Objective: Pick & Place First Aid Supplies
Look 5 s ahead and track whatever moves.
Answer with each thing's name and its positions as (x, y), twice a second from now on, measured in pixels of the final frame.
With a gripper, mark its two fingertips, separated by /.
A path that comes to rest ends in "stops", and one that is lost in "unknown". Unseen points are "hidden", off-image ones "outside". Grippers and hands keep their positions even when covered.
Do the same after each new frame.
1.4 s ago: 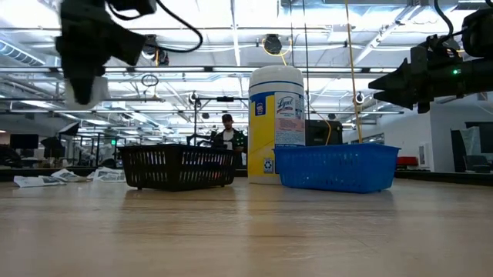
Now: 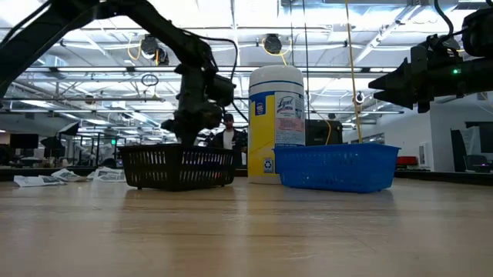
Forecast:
white first aid packet: (36, 182) (36, 182) (36, 182) (36, 182) (36, 182) (36, 182) (36, 182) (37, 181) (39, 181) (39, 179) (49, 145)
robot's left gripper: (182, 155)/(182, 155) (186, 161)/(190, 160) (181, 161)/(195, 158) (181, 142)/(198, 138) (161, 137)/(179, 132) (98, 140)/(115, 135) (54, 140)/(70, 134) (36, 164)/(51, 161) (35, 182)/(48, 184) (39, 183)/(39, 183) (50, 147)/(50, 147)

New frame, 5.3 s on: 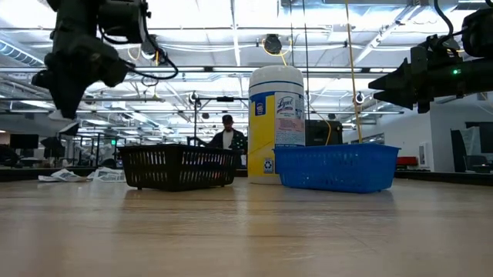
white first aid packet: (62, 115) (113, 118) (163, 119) (182, 132) hidden hidden hidden hidden hidden hidden hidden
robot's left gripper: (61, 120)/(61, 119) (102, 121)/(102, 121) (160, 120)/(161, 120) (180, 133)/(180, 133) (188, 157)/(190, 157) (185, 157)/(202, 154) (177, 155)/(188, 156) (179, 149)/(186, 150) (160, 121)/(162, 119) (121, 122)/(116, 119) (116, 151)/(111, 150)

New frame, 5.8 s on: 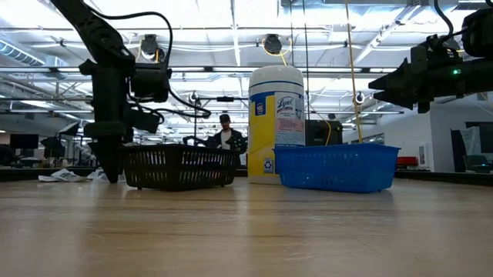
white first aid packet: (109, 177) (108, 160) (107, 143) (129, 133) (184, 133) hidden hidden hidden hidden hidden hidden
robot's left gripper: (117, 183)/(112, 186) (113, 184)/(112, 184) (100, 142)/(100, 142) (121, 138)/(121, 138) (182, 135)/(182, 135) (193, 151)/(193, 151) (193, 156)/(198, 156) (187, 150)/(199, 148) (169, 139)/(181, 136) (121, 143)/(132, 140) (67, 153)/(77, 152)

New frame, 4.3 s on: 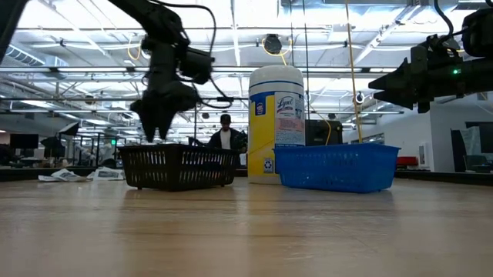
white first aid packet: (72, 176) (72, 176) (72, 176) (77, 176) (79, 172) (114, 157) (149, 142) (184, 126) hidden hidden hidden
robot's left gripper: (145, 141)/(157, 139) (84, 143)/(94, 141) (74, 173)/(84, 173) (78, 181)/(83, 183) (80, 174)/(80, 174) (87, 131)/(87, 131) (128, 134)/(128, 134) (185, 125)/(185, 125) (196, 148)/(196, 148) (197, 158)/(201, 157) (189, 149)/(202, 146)

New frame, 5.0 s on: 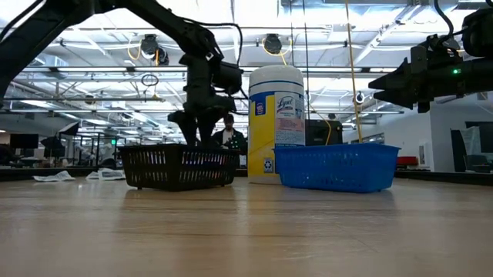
white first aid packet: (55, 177) (55, 177) (55, 177) (55, 177) (55, 177) (55, 175) (57, 168) (62, 156) (44, 126) (76, 126) (135, 125)
robot's left gripper: (189, 149)/(202, 146) (171, 138)/(184, 135) (112, 139)/(125, 137) (56, 142)/(72, 141) (41, 155)/(58, 156) (53, 175)/(71, 177) (56, 181)/(60, 181) (65, 157)/(66, 157) (47, 126)/(47, 126) (80, 126)/(80, 126) (140, 125)/(140, 125)

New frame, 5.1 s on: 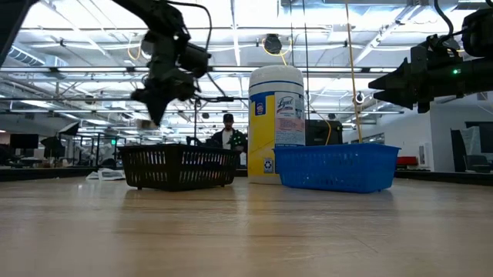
white first aid packet: (147, 125) (181, 139) hidden hidden hidden hidden hidden hidden hidden hidden hidden
white first aid packet: (108, 175) (108, 175) (108, 175) (108, 175) (108, 175) (108, 175) (108, 175) (107, 175) (103, 176) (102, 167) (101, 144)
robot's left gripper: (152, 124)/(152, 124) (185, 134)/(185, 134) (190, 158)/(191, 158) (185, 159)/(197, 157) (177, 138)/(188, 134) (136, 143)/(146, 139) (101, 152)/(107, 151) (106, 174)/(112, 175) (93, 184)/(94, 185) (92, 178)/(92, 178) (93, 137)/(93, 137)

